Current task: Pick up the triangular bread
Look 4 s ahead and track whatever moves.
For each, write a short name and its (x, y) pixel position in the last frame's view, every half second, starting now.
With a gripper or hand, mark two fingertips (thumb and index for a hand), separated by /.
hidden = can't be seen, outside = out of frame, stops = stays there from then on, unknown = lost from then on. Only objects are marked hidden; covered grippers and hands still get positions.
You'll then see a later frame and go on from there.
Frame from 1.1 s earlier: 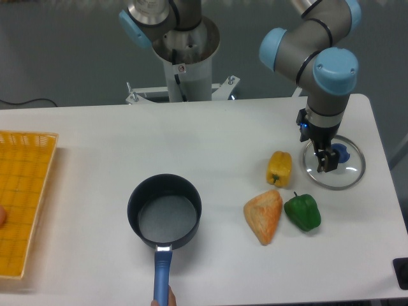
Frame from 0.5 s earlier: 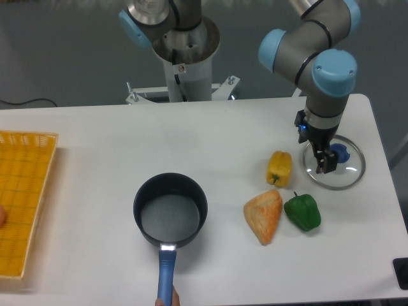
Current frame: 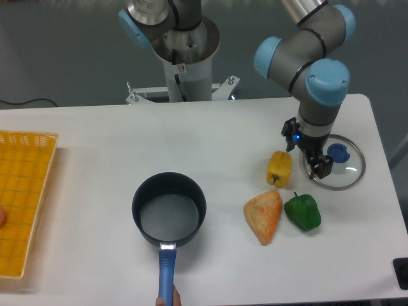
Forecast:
triangular bread: (264, 215) (264, 215) (264, 215) (264, 215) (264, 215) (263, 217) (262, 221) (260, 214) (242, 201)
human hand: (176, 288)/(159, 299) (177, 285)/(160, 295) (170, 286)/(154, 297) (167, 285)/(150, 298) (168, 285)/(152, 297) stops
gripper: (318, 173)/(295, 149) (306, 191)/(277, 172) (283, 220)/(254, 201) (283, 219)/(255, 200) (284, 219)/(256, 200) (282, 219)/(257, 202) (276, 214)/(268, 209) (274, 209)/(267, 204) (255, 196)/(248, 191)

